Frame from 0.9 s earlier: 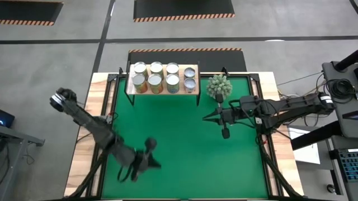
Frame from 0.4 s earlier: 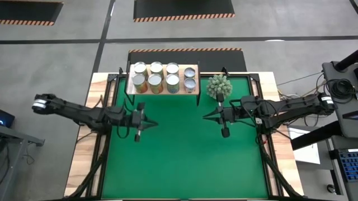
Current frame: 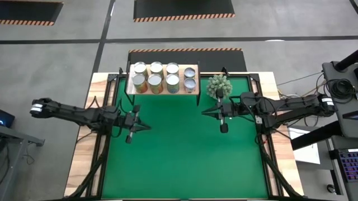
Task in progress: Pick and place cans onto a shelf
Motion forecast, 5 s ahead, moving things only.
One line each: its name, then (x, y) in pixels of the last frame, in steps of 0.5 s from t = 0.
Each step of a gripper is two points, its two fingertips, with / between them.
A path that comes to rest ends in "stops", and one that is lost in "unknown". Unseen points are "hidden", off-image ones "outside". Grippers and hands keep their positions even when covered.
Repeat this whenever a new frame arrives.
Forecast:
robot's left gripper: (151, 128)/(151, 128) (143, 127)/(143, 127) (139, 128)/(139, 128) (138, 127)/(138, 127) (138, 127)/(138, 127) (139, 128)/(139, 128) (143, 129)/(143, 129) (145, 122)/(145, 122) stops
robot's right gripper: (202, 113)/(202, 113) (202, 115)/(202, 115) (207, 114)/(207, 114) (219, 114)/(219, 114) (229, 115)/(229, 115) (232, 118)/(232, 118) (228, 123)/(228, 123) (224, 120)/(224, 120) stops

